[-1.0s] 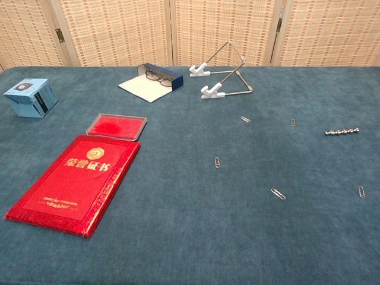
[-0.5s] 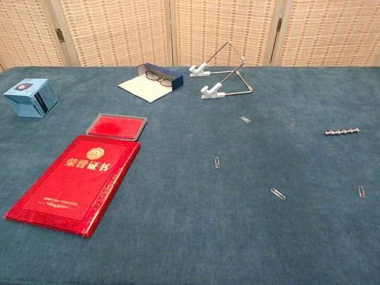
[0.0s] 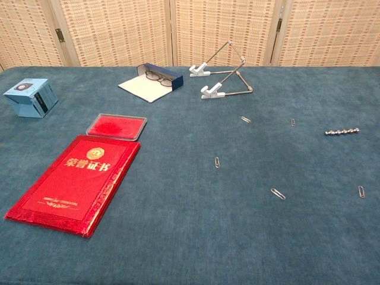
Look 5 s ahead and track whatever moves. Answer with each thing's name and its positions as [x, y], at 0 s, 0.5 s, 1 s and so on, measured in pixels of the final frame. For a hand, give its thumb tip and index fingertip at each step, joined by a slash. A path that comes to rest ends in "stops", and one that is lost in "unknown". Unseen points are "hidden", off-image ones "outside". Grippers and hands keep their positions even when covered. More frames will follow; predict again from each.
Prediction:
silver magnetic bead stick: [342, 132] [342, 132] [342, 132] [342, 132] [342, 132] [342, 132] [344, 131] [345, 125] [341, 117] [324, 111] [298, 113]
right robot hand: outside [379, 121]/[373, 106] [366, 128]/[358, 115] [350, 131]/[344, 122] [337, 133]/[332, 125] [330, 135]/[326, 129] [331, 135]/[328, 130] [332, 128]/[330, 124] [332, 118]/[330, 114] [321, 109]/[319, 105] [304, 107]/[303, 102]

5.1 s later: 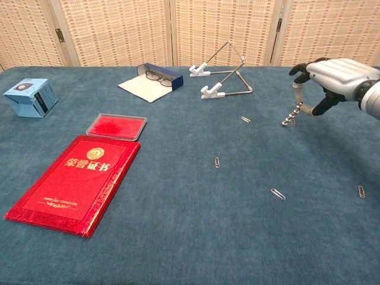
silver magnetic bead stick: [292, 115] [295, 110] [309, 111] [306, 112] [297, 107] [265, 101] [255, 108] [264, 101] [349, 105] hidden [379, 158]
metal paper clip: [293, 122] [293, 122] [293, 122] [295, 121] [286, 116] [255, 110] [246, 116] [254, 110] [336, 110] [374, 134] [371, 158]
metal paper clip: [246, 119] [246, 119] [246, 119] [246, 119] [246, 119] [246, 119] [245, 119] [253, 112] [333, 111] [371, 135] [369, 159]
right robot hand: [300, 107]/[300, 103] [303, 103]/[302, 99] [316, 104]/[316, 99] [314, 104]/[313, 99] [305, 100]/[305, 95] [273, 93]/[271, 88] [261, 100]/[260, 95] [272, 93]/[270, 89] outside outside outside

